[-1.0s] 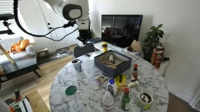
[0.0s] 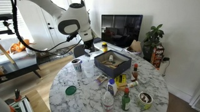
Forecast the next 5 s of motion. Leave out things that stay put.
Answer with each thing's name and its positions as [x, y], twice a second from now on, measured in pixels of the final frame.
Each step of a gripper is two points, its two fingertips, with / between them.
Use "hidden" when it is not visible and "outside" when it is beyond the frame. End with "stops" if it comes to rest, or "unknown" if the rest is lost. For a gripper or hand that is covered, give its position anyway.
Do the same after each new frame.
clear plastic measuring scoop: [88, 51] [86, 55] [85, 60] [77, 65] [75, 71] [75, 80] [74, 90] [73, 100] [74, 101] [75, 101] [75, 100]
gripper: [91, 50]/[91, 50] [90, 49]/[91, 48] [88, 59]/[89, 59] [81, 68]/[81, 68] [80, 70]/[80, 69] [78, 87]/[78, 86] [76, 96]/[76, 96] [77, 101]/[78, 101] [78, 102]/[79, 102] [78, 101]/[82, 101] [79, 99]/[85, 99]

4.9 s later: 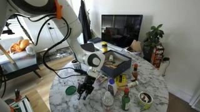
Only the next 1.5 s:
gripper: [79, 100]/[84, 100] [81, 89]/[89, 88] [77, 69]/[86, 67] [69, 54]/[78, 50]

